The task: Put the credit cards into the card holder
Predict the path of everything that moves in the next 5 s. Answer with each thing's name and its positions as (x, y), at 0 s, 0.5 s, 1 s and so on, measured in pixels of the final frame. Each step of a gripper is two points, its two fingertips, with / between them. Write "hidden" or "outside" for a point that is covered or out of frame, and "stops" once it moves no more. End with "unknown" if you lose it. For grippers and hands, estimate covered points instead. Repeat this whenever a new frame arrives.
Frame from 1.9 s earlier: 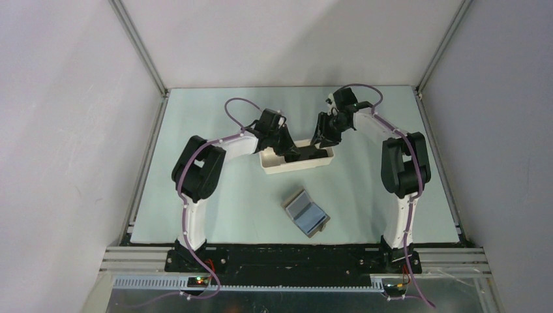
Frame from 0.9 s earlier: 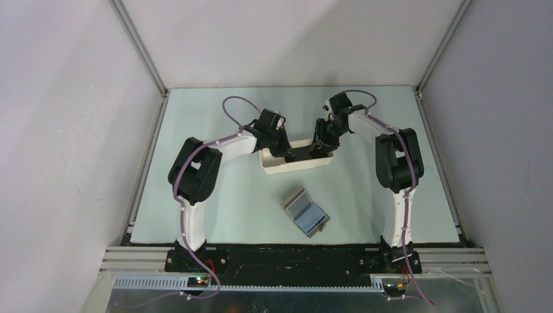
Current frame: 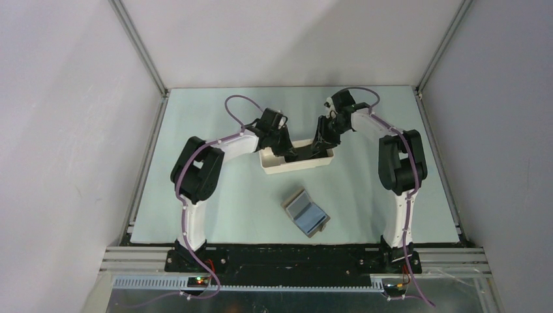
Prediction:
black credit card: (303, 151) (305, 150) (307, 144) (305, 158) (298, 190) (295, 199) (296, 183) (297, 176) (297, 176) (297, 177) (309, 176)
robot's left gripper: (296, 154)/(296, 154) (296, 154)/(296, 154) (289, 148)/(298, 146) (271, 132)/(286, 135) (286, 181)/(291, 190) (297, 203)/(297, 203) (298, 178)/(298, 178) stops
robot's right gripper: (312, 148)/(317, 149) (315, 148)/(315, 148) (315, 139)/(315, 139) (315, 143)/(315, 143) (305, 190)/(305, 190) (303, 191)/(303, 191) (310, 175)/(321, 175) (299, 175)/(300, 175) (300, 173)/(300, 173) stops

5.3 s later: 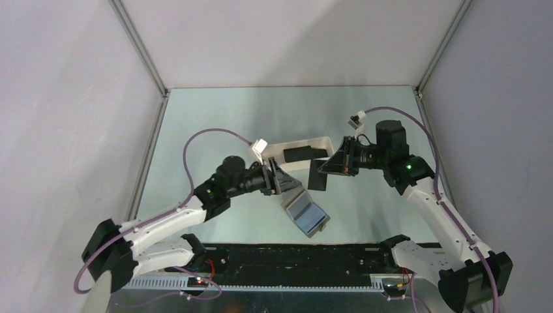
black credit card: (318, 175) (326, 192) (330, 204) (322, 208) (313, 211) (310, 213) (305, 214) stops
robot's left gripper: (292, 184)/(301, 183) (287, 190)/(306, 195) (291, 196)/(308, 202) (298, 205)/(298, 205) (290, 209)/(290, 209) (281, 208)/(281, 208) stops
robot's right gripper: (318, 170)/(318, 170) (330, 193)/(330, 193) (331, 199)/(331, 199) (324, 199)/(324, 199) (312, 206)/(312, 206) (310, 208)/(310, 208) (303, 211)/(303, 211) (300, 200)/(300, 200) (300, 208)/(300, 208) stops

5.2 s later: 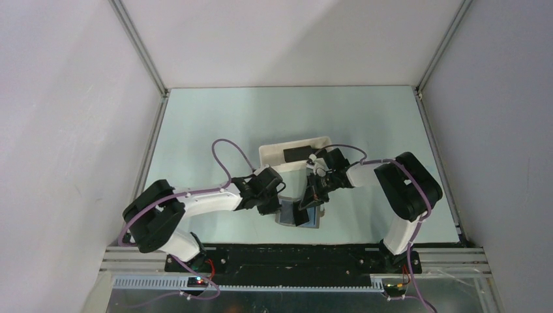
robot's right gripper: (299, 208)/(299, 208) (297, 206)/(297, 206) (295, 206)/(295, 206) (294, 205)/(294, 205) (294, 203)/(294, 203) (292, 202)/(292, 202) (288, 201)/(298, 204) (296, 206)/(301, 208) stops

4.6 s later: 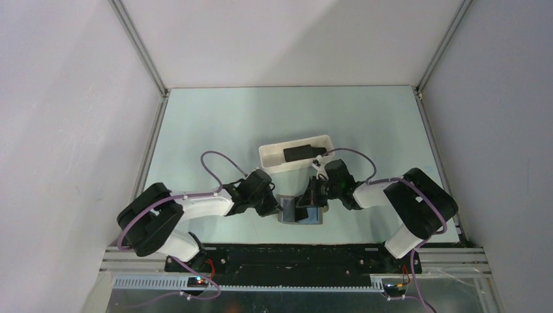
black credit card: (301, 208) (300, 209) (300, 209) (303, 210) (304, 211) (309, 204) (311, 192) (310, 179) (309, 178) (310, 181) (312, 184)
robot's left gripper: (283, 210)/(283, 210) (283, 209)/(283, 209) (282, 209)/(282, 209) (284, 208)/(284, 208) (284, 208)/(284, 208) (275, 205)/(287, 199) (283, 187)/(294, 183) (307, 189)/(310, 188) (307, 189)/(307, 189) (307, 192)/(307, 192) (310, 195)/(310, 195)
robot's right gripper: (297, 204)/(297, 204) (296, 205)/(296, 205) (290, 204)/(295, 205) (285, 203)/(301, 206) (295, 206)/(301, 207) (313, 203)/(313, 203) (306, 189)/(306, 189) (303, 175)/(303, 175) (303, 170)/(309, 176) (315, 180)/(317, 182) (316, 183)/(317, 185)

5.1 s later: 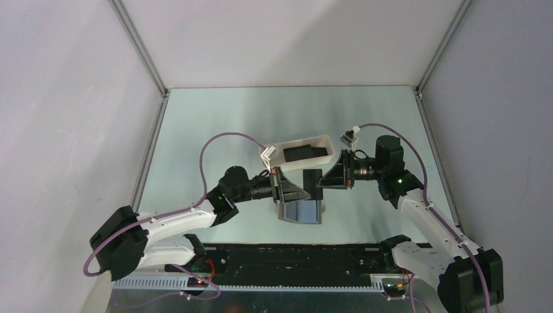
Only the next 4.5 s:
black credit card: (313, 184) (311, 193) (305, 209) (303, 213) (301, 212) (298, 210) (294, 210) (290, 211) (288, 211) (285, 211)
robot's left gripper: (311, 195)/(311, 195) (300, 194)/(305, 193) (277, 207)/(283, 205) (277, 209)/(280, 208) (277, 210)/(280, 209) (277, 210)/(280, 209) (277, 210)/(279, 210) (267, 207)/(274, 205) (273, 210)/(273, 210) (273, 209)/(273, 209)
robot's right gripper: (315, 184)/(316, 184) (314, 192)/(314, 192) (305, 210)/(305, 210) (306, 212)/(306, 212) (304, 211)/(304, 211) (302, 207)/(302, 207) (292, 209)/(292, 209) (283, 205)/(292, 209) (279, 204)/(291, 210) (272, 205)/(284, 212)

